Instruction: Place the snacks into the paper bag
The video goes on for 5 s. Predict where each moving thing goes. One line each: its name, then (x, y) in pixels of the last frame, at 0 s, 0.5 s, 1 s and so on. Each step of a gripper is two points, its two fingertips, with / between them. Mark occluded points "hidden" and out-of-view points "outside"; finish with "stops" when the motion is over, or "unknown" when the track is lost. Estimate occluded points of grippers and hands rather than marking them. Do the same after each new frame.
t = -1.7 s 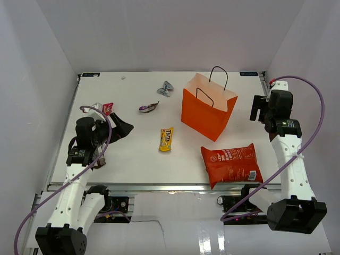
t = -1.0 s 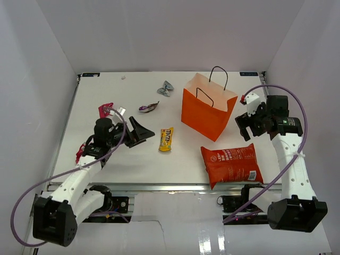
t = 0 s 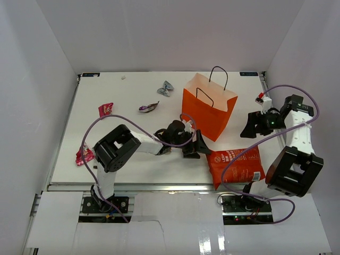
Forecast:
large red chip bag: (235, 166) (237, 167) (238, 168) (235, 168) (219, 160) (199, 139) (194, 107) (194, 73) (185, 59) (190, 65) (189, 71)
orange paper bag: (208, 107) (208, 107) (208, 107) (208, 107) (209, 107) (202, 102) (195, 98) stops
robot's left gripper: (201, 157)/(211, 153) (207, 157)/(216, 154) (211, 160)/(218, 156) (215, 159)/(215, 159) (203, 151)/(203, 151) (186, 132)/(186, 132) (181, 112)/(181, 112) (189, 63)/(189, 63) (179, 41)/(179, 41) (183, 46)/(183, 46) (182, 52)/(182, 52)
robot's right gripper: (241, 135)/(252, 132) (239, 144)/(250, 140) (240, 143)/(252, 139) (240, 142)/(252, 138) (240, 137)/(248, 122) (241, 123)/(251, 108) (242, 119)/(253, 104) stops

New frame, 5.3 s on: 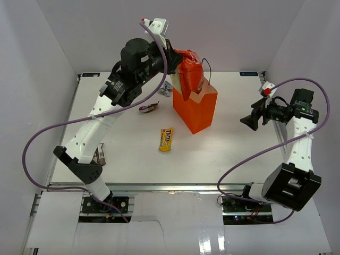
large red chip bag: (188, 74) (192, 87) (192, 94) stops
yellow M&M's packet: (166, 139) (166, 139) (166, 139) (166, 139) hidden hidden (166, 142) (168, 139) (180, 93) (192, 74) (201, 80)
robot's left gripper: (182, 56)/(182, 56) (181, 62)/(186, 62) (181, 58)/(196, 61) (147, 72)/(168, 77) (127, 124)/(145, 121) (122, 136)/(137, 129) (120, 139)/(134, 131) (121, 141)/(134, 132) (130, 139)/(143, 129) (140, 138)/(153, 129) (141, 138)/(154, 129)
robot's right gripper: (241, 119)/(251, 106) (240, 119)/(251, 106) (239, 121)/(249, 108) (218, 161)/(211, 144) (187, 157)/(174, 144) (173, 143)/(161, 134) (167, 141)/(162, 137) (166, 147)/(164, 145) (183, 87)/(184, 83) (190, 75)/(192, 73) (201, 85)/(204, 83)

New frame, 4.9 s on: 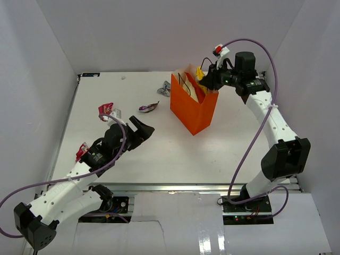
purple and brown candy packet: (149, 107) (149, 107) (149, 107) (150, 107) (147, 103) (151, 62) (178, 54) (190, 62) (195, 73) hidden hidden
robot's left gripper: (141, 137)/(153, 128) (143, 133)/(156, 123) (142, 117)/(148, 103) (146, 112)/(148, 102) (143, 106)/(143, 105) (139, 49)/(140, 49) (181, 48)/(182, 48) (190, 58)/(191, 58) (195, 65)/(196, 65) (193, 60)/(203, 62) (141, 64)/(149, 58)
robot's right gripper: (200, 82)/(202, 80) (203, 83)/(209, 79) (223, 100)/(233, 93) (223, 109)/(232, 101) stops

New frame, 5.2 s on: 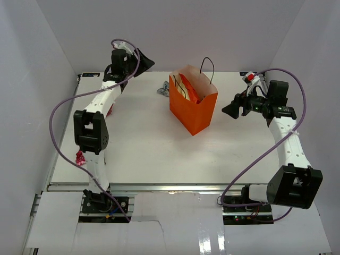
silver-blue snack packet: (166, 89) (166, 89) (166, 89) (166, 90) (159, 106) (158, 126) (167, 150) (167, 153) hidden (175, 105) (194, 70)
robot's left gripper: (146, 68)/(154, 63) (156, 85)/(164, 83) (163, 87)/(170, 86) (165, 90)/(166, 90) (158, 104)/(158, 104) (154, 125)/(154, 125) (165, 146)/(165, 146) (167, 150)/(167, 150) (164, 150)/(169, 149) (142, 122)/(152, 121) (128, 138)/(138, 133)
robot's right gripper: (222, 109)/(231, 102) (223, 110)/(232, 103) (224, 111)/(233, 104) (224, 111)/(233, 105) (223, 112)/(232, 105) (207, 134)/(208, 118) (185, 158)/(174, 142) (174, 157)/(166, 147) (172, 153)/(169, 150) (176, 106)/(177, 100) (188, 78)/(191, 75)

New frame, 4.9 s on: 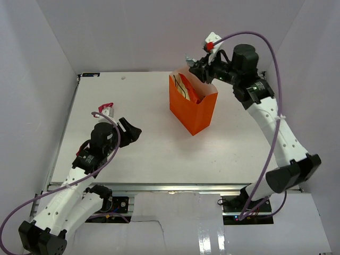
silver-blue snack packet: (192, 62) (200, 91) hidden hidden hidden hidden hidden hidden hidden hidden hidden
small pink-red snack packet: (106, 110) (106, 110) (106, 110) (106, 110) (106, 111) (120, 113) (169, 143) (174, 148) (172, 148) (177, 140) (193, 73)
robot's left gripper: (130, 134)/(141, 130) (123, 140)/(134, 132) (112, 123)/(122, 110) (102, 114)/(117, 111) (102, 111)/(112, 110) (119, 114)/(121, 113) (171, 144)/(172, 143) (175, 147)/(175, 147) (174, 147)/(175, 148) (151, 122)/(156, 124) (126, 124)/(137, 122)
robot's right gripper: (190, 69)/(193, 65) (190, 85)/(202, 77) (204, 87)/(217, 72) (220, 101)/(233, 90) (219, 102)/(231, 91) (217, 110)/(223, 92) (190, 147)/(180, 127) (178, 152)/(168, 134) (173, 148)/(171, 143) (177, 145)/(176, 140) (201, 62)/(203, 58)

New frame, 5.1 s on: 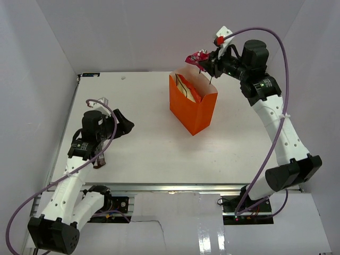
small pink-red snack packet: (197, 59) (200, 90) (200, 95) (200, 96) (200, 96) (200, 96) hidden (200, 96) (200, 96) hidden hidden
brown chocolate bar: (99, 156) (99, 156) (99, 156) (99, 156) (106, 151) (128, 138) (155, 123) (158, 121) (158, 120) (169, 91) (193, 91)
robot's left gripper: (121, 128)/(133, 124) (109, 141)/(121, 132) (101, 157)/(110, 146) (93, 153)/(105, 146) (102, 149)/(106, 147) (131, 132)/(133, 130) (155, 118)/(156, 116) (156, 114)/(157, 112) (153, 115)/(157, 107) (111, 106)/(124, 98) (103, 141)/(116, 129)
robot's right gripper: (200, 62)/(203, 58) (196, 80)/(207, 73) (195, 90)/(207, 71) (205, 107)/(214, 90) (206, 107)/(216, 90) (193, 125)/(193, 105) (159, 134)/(170, 123) (152, 127)/(162, 123) (154, 126)/(155, 124) (175, 81)/(176, 79) (194, 82)/(199, 77)

